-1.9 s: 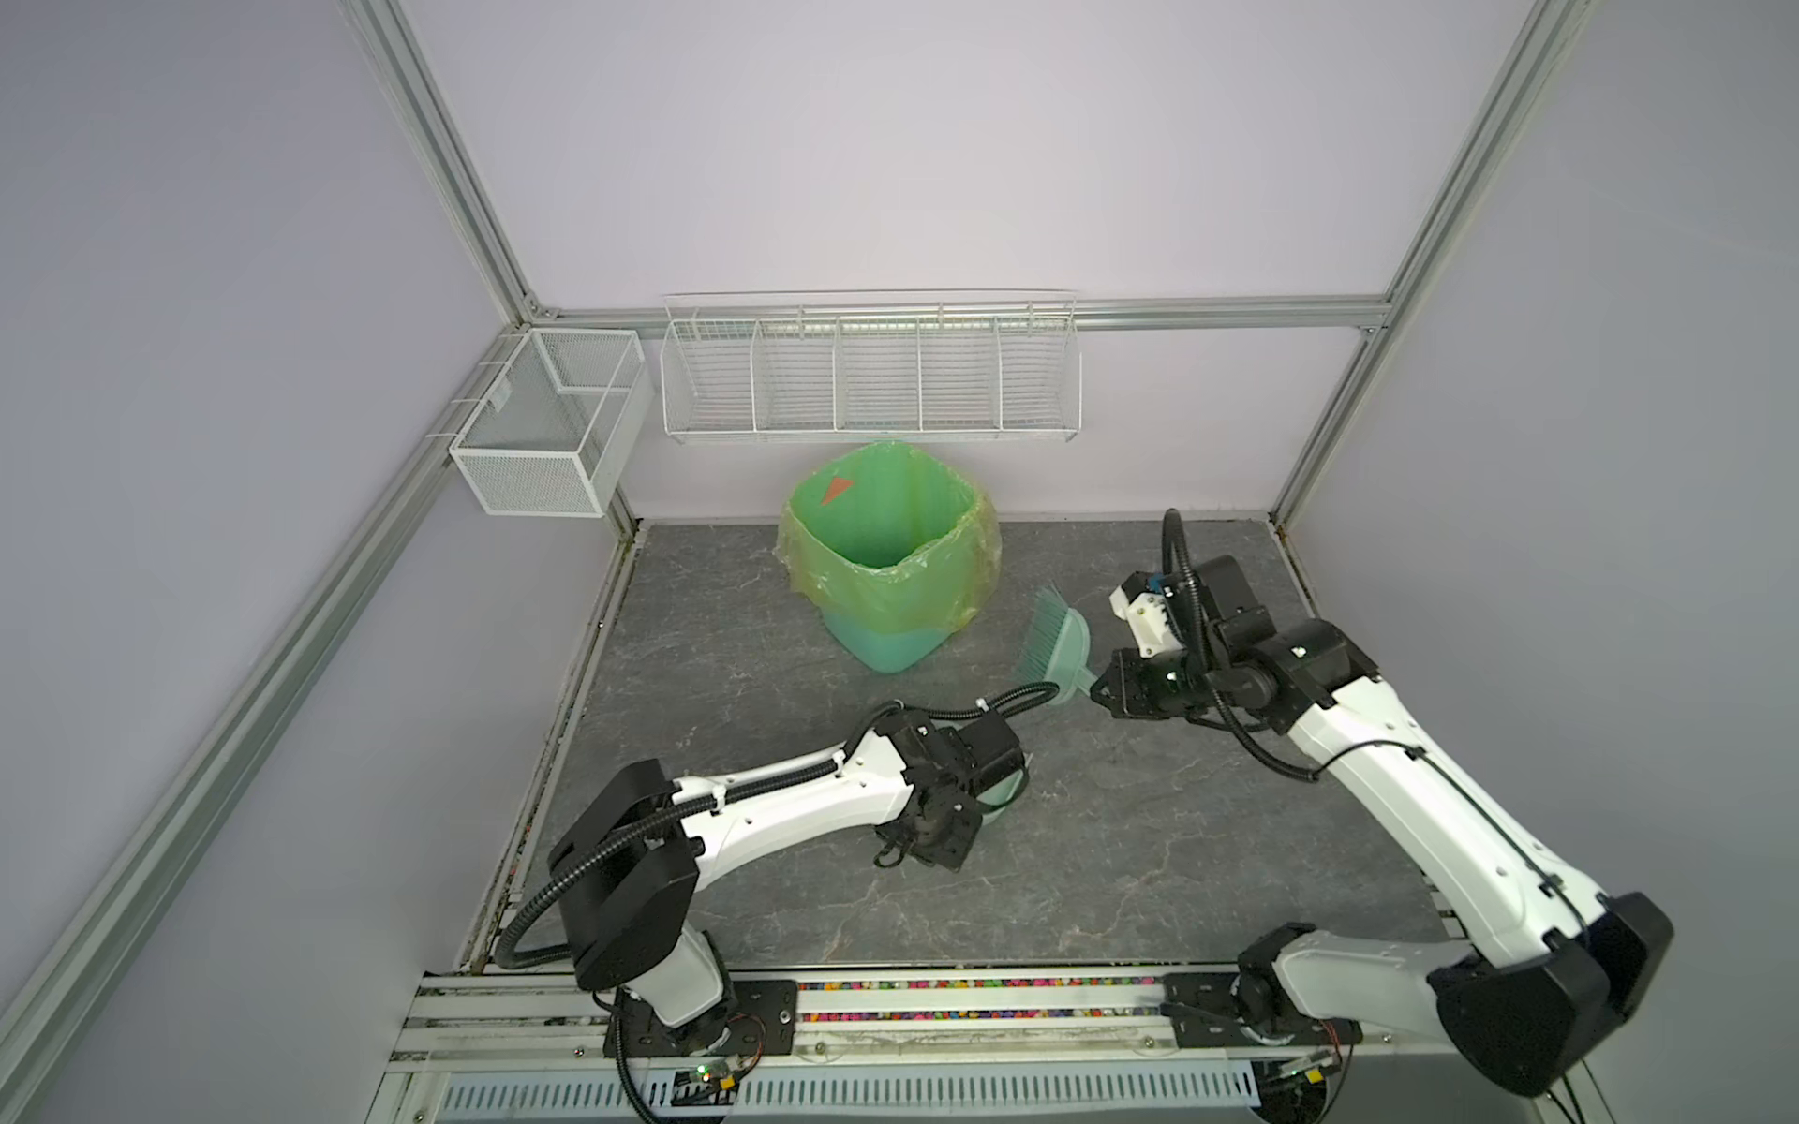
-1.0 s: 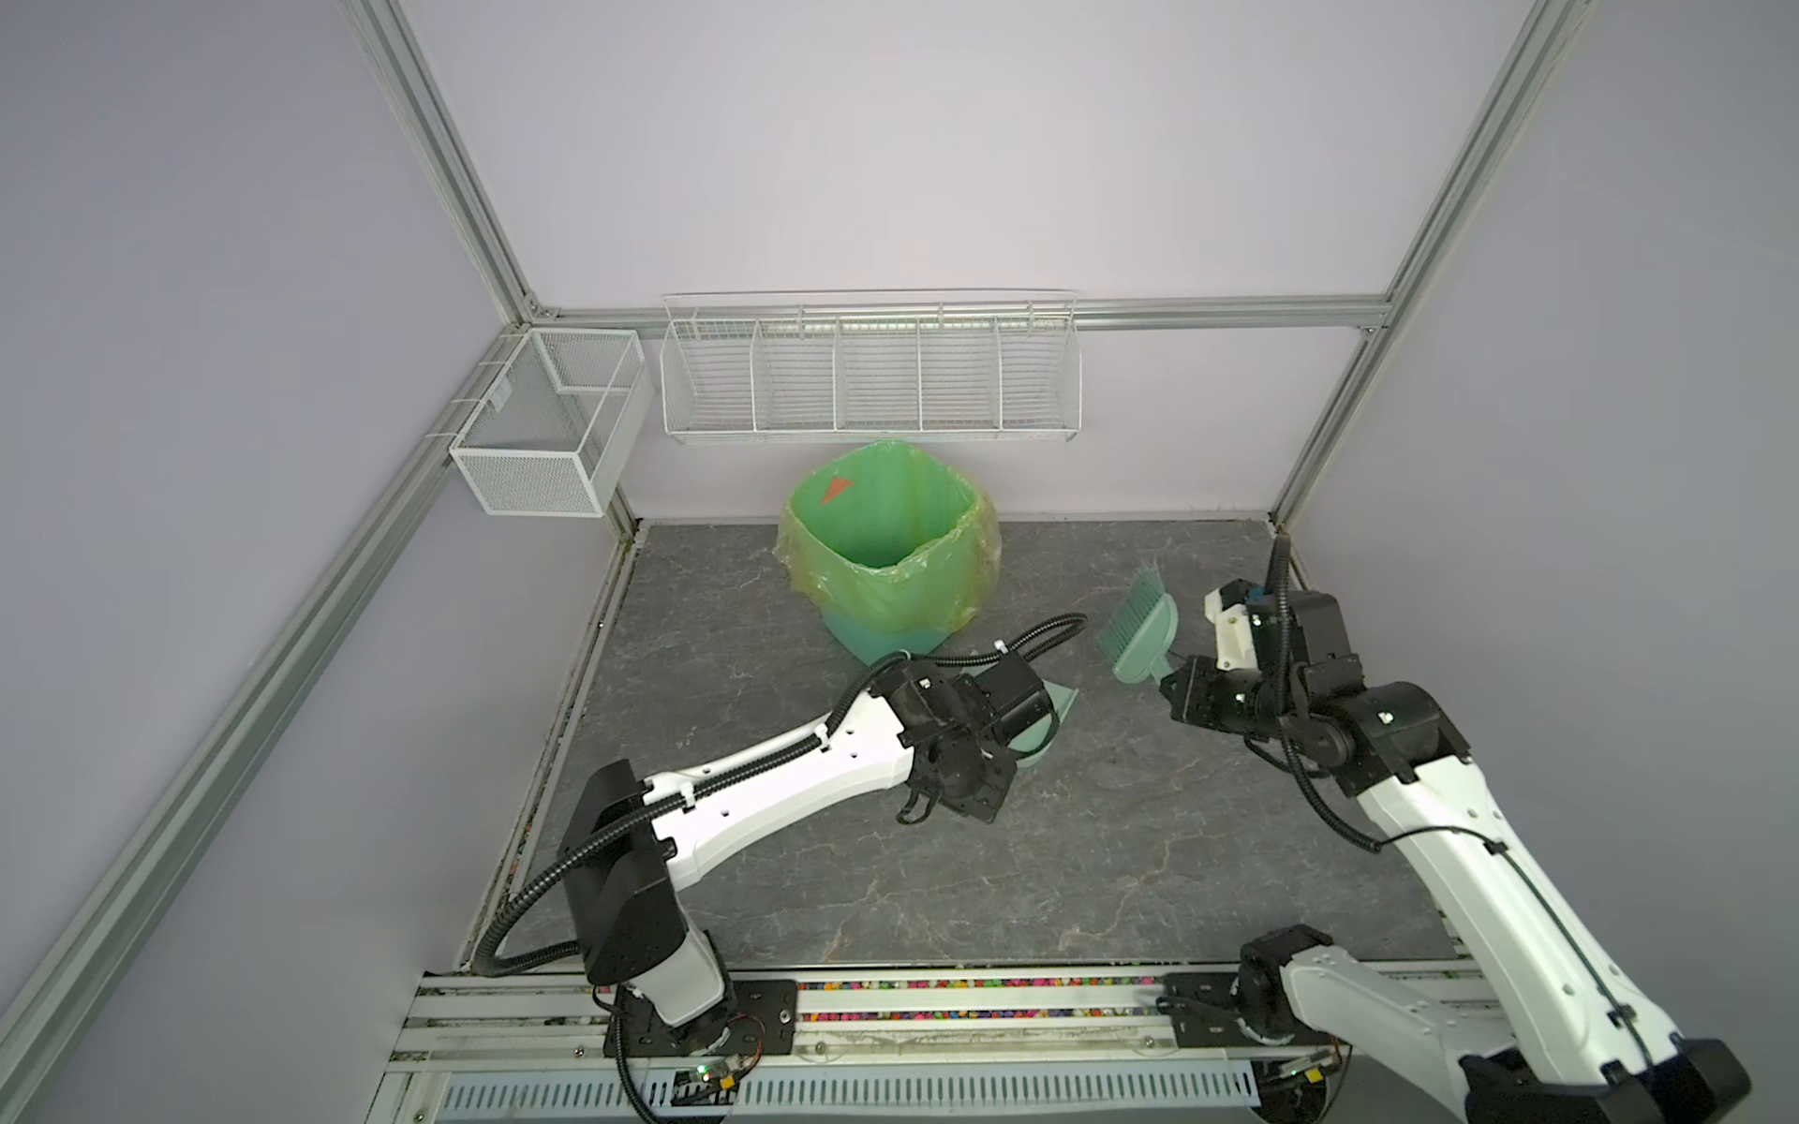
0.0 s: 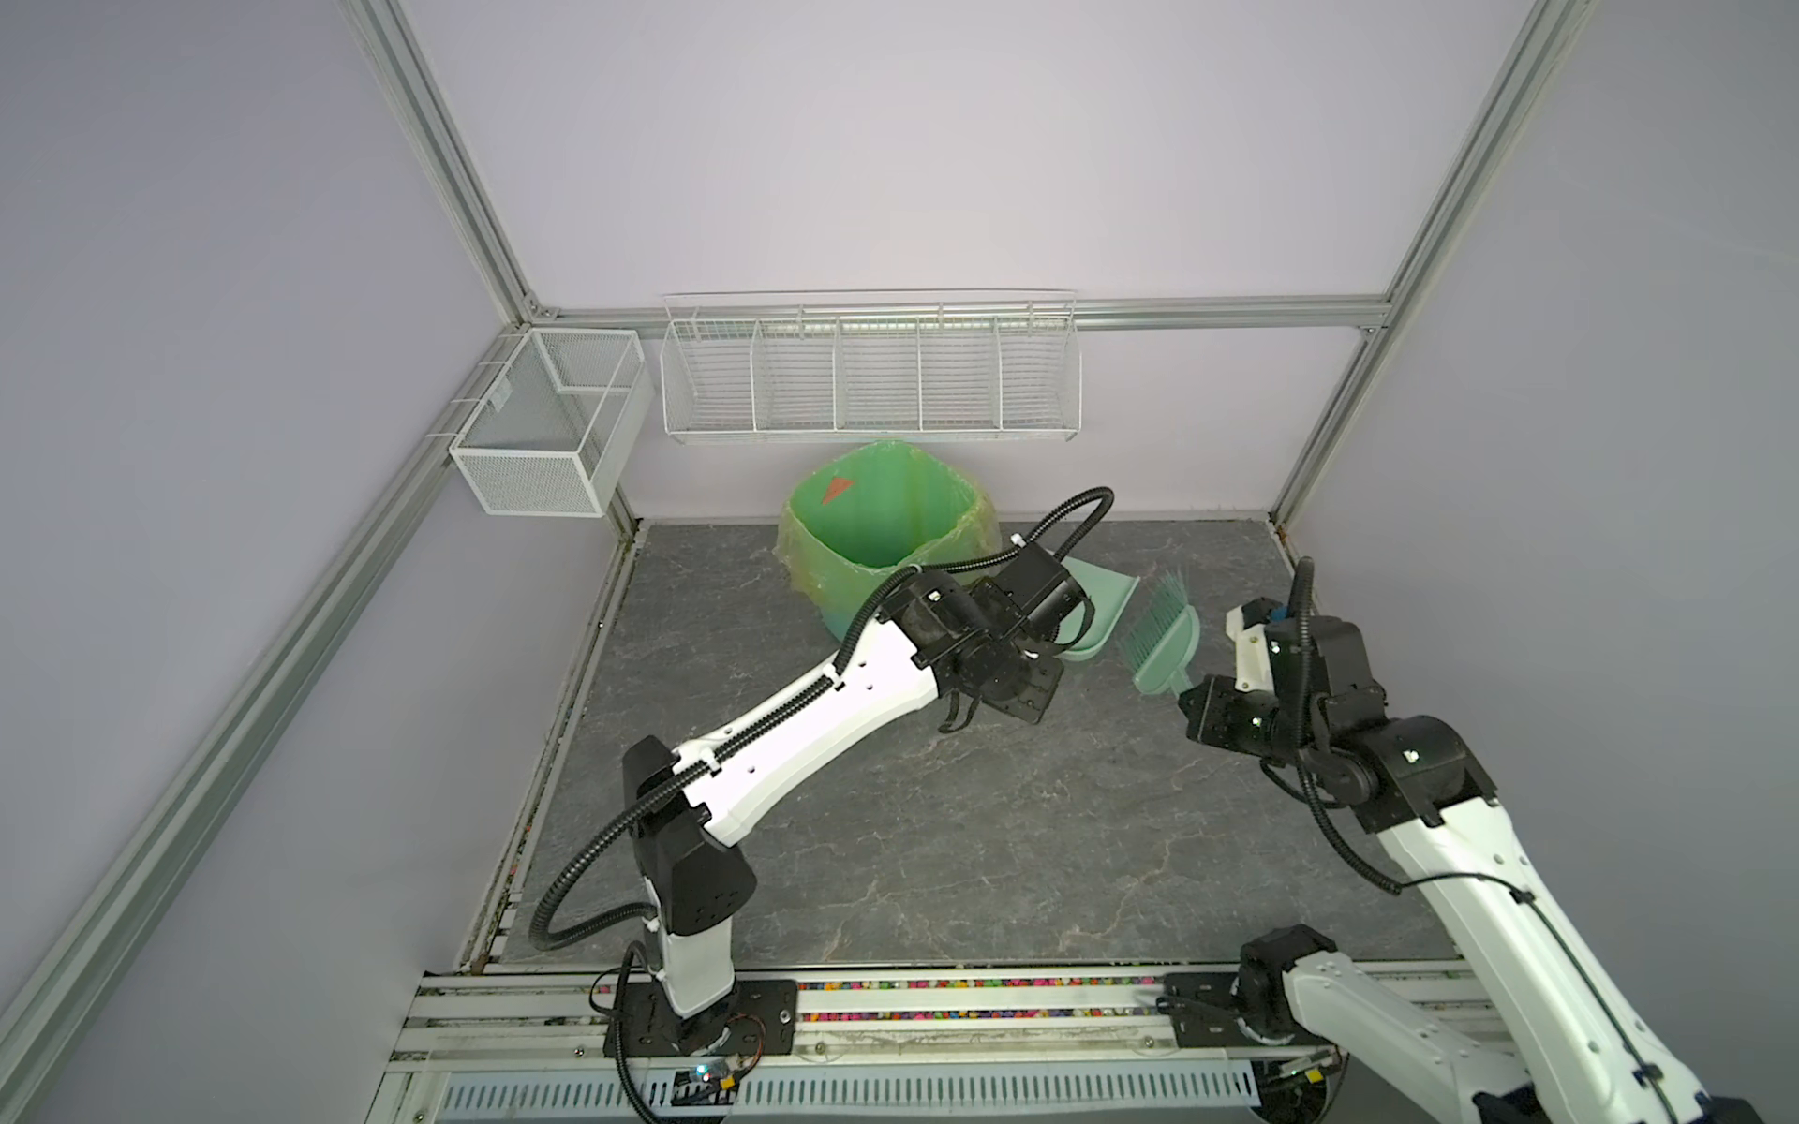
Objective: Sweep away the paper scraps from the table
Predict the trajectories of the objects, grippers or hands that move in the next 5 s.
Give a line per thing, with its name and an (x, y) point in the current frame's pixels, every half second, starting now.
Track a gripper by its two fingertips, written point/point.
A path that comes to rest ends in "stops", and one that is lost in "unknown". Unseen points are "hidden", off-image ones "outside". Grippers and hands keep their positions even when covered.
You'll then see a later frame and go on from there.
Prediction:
green dustpan: (1082, 615) (1063, 569) (1035, 523) (962, 489) (924, 473) (900, 464) (881, 445) (888, 447) (938, 485) (1016, 528) (1059, 581)
green hand brush: (1161, 641) (1162, 651) (1163, 660) (1161, 660) (1159, 660) (1149, 660) (1147, 660) (1147, 658) (1159, 647) (1201, 633) (1210, 605)
blue and green paper scraps: hidden hidden (1011, 549) (943, 515) (909, 500) (894, 495) hidden hidden hidden hidden hidden
robot's left gripper: (1023, 690)/(1025, 691) (1019, 665)/(1020, 666) (1004, 608)/(1005, 608) (949, 580)/(950, 579) (921, 556)/(922, 555) (908, 535)/(908, 534) (893, 511)/(892, 510) (895, 521)/(895, 521) (935, 569)/(936, 569) (990, 621)/(991, 621) (1033, 677)/(1034, 678)
robot's right gripper: (1183, 697)/(1188, 698) (1183, 703)/(1188, 704) (1182, 712)/(1187, 713) (1181, 714)/(1185, 715) (1177, 714)/(1181, 716) (1170, 712)/(1175, 714) (1170, 713)/(1174, 714) (1170, 711)/(1174, 713) (1177, 701)/(1181, 703) (1207, 687)/(1212, 689) (1251, 655)/(1255, 657)

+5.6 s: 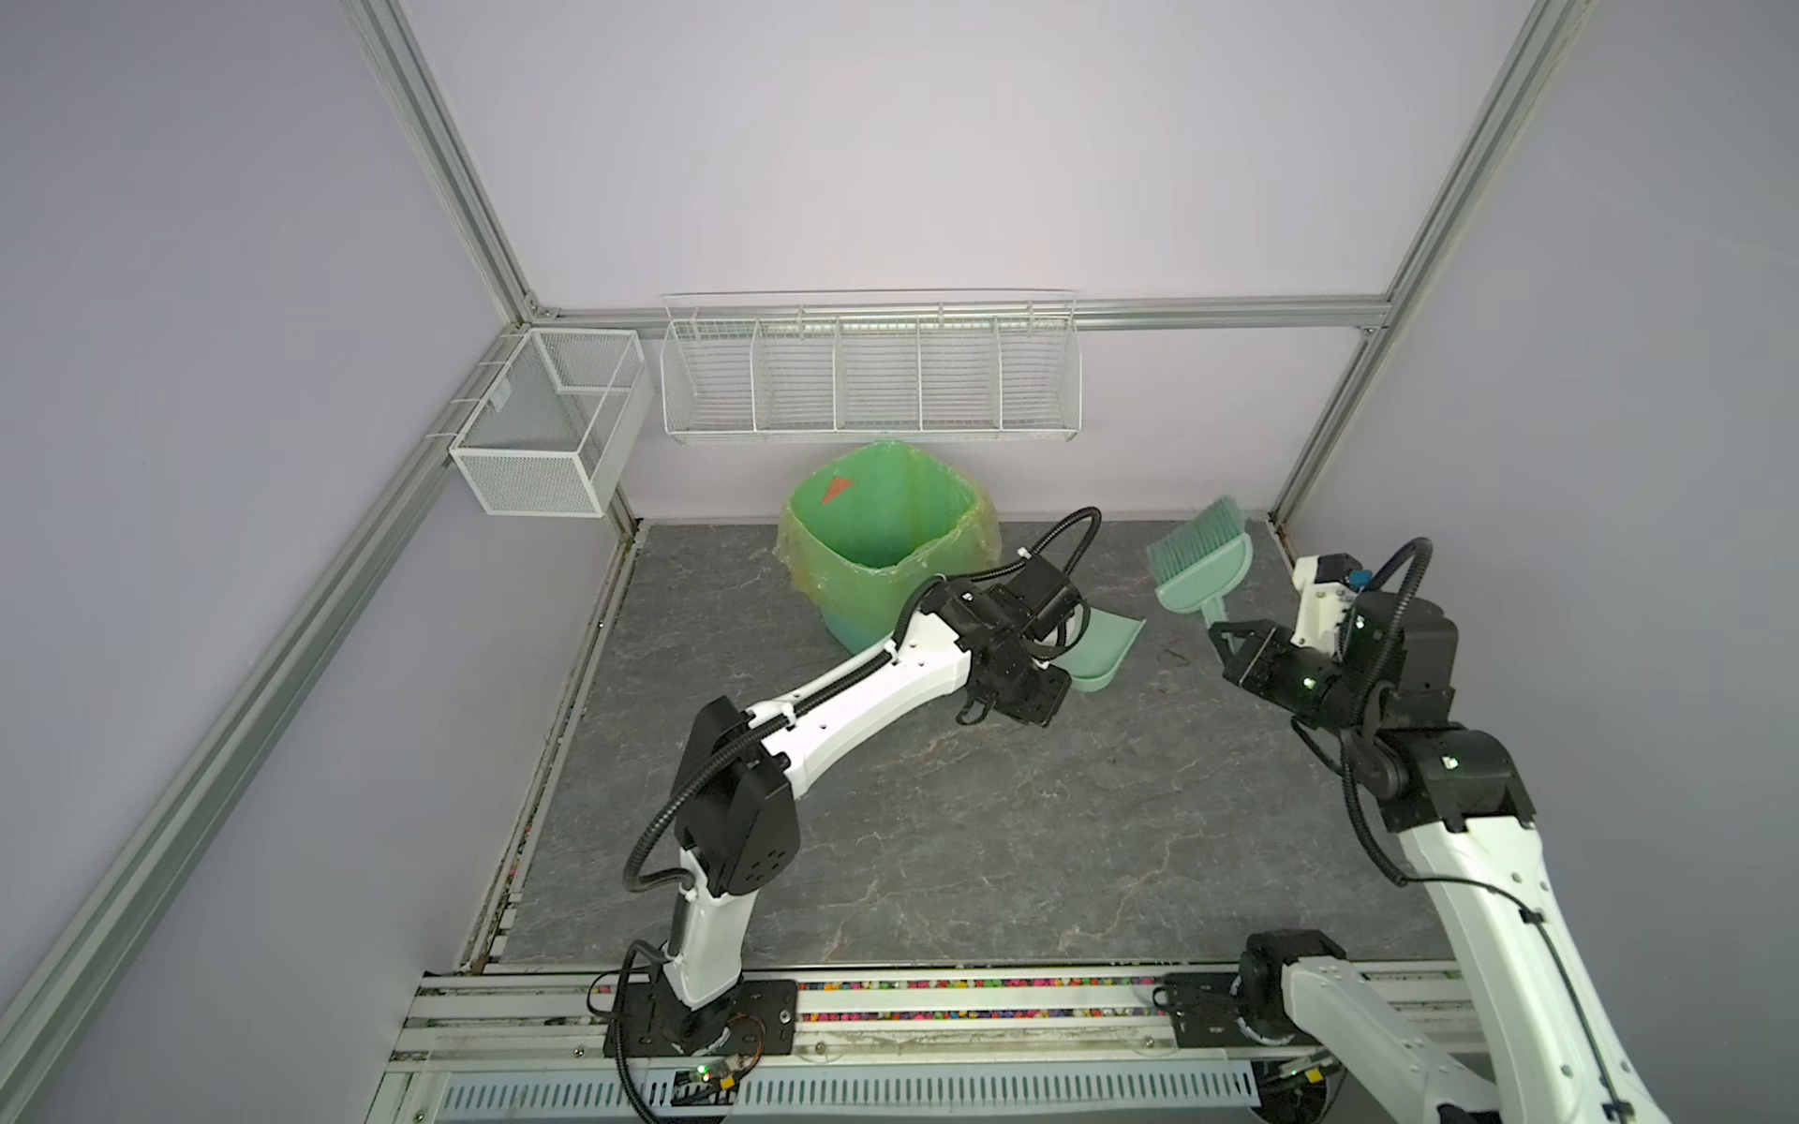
green dustpan: (1093, 649) (1072, 651) (1057, 651) (1048, 650) (1039, 649) stops
green hand brush: (1203, 565) (1151, 595) (1114, 618) (1090, 633) (1067, 648) (1058, 659) stops
robot's left gripper: (1041, 712)/(1042, 713) (1039, 713)/(1040, 714) (1031, 710)/(1032, 710) (1026, 706)/(1027, 706) (1022, 703)/(1026, 705) (1010, 683)/(1034, 693) (976, 674)/(1024, 692) (870, 710)/(943, 733) (723, 701)/(804, 692) (680, 707)/(758, 684) (651, 692)/(724, 660)
robot's right gripper: (1215, 629)/(1219, 631) (1163, 655)/(1165, 656) (1123, 663)/(1126, 665) (1087, 670)/(1090, 671) (1074, 679)/(1080, 683) (1070, 681)/(1090, 694) (1087, 680)/(1125, 699) (1146, 661)/(1198, 685) (1215, 663)/(1276, 692) (1253, 673)/(1320, 707) (1264, 681)/(1331, 716)

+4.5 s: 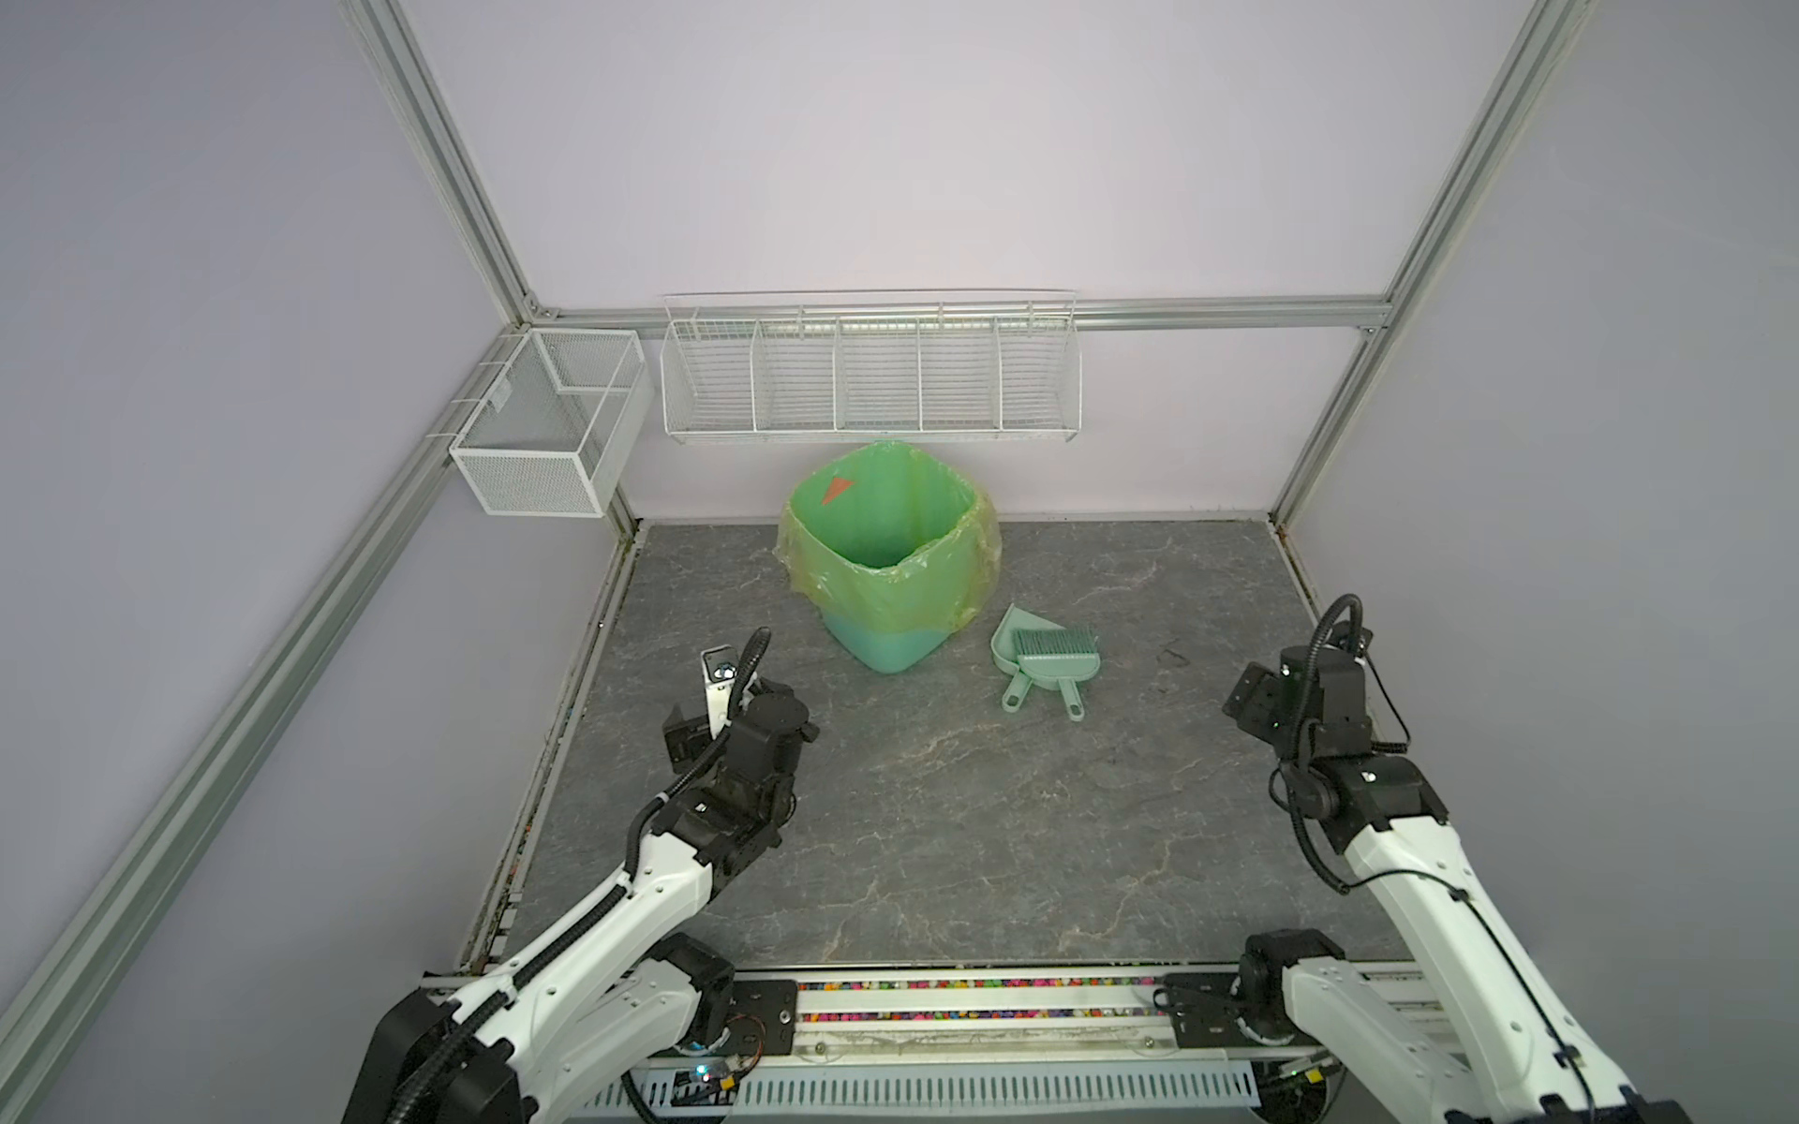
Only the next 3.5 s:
robot's left gripper: (681, 708)/(759, 684) (649, 692)/(723, 659) (652, 696)/(724, 668) (679, 655)/(749, 639) (671, 666)/(741, 648) stops
robot's right gripper: (1255, 674)/(1322, 708) (1265, 683)/(1332, 718) (1278, 695)/(1343, 735) (1272, 683)/(1338, 719) (1259, 675)/(1322, 707) (1246, 671)/(1309, 701) (1202, 659)/(1266, 672) (1190, 660)/(1251, 668)

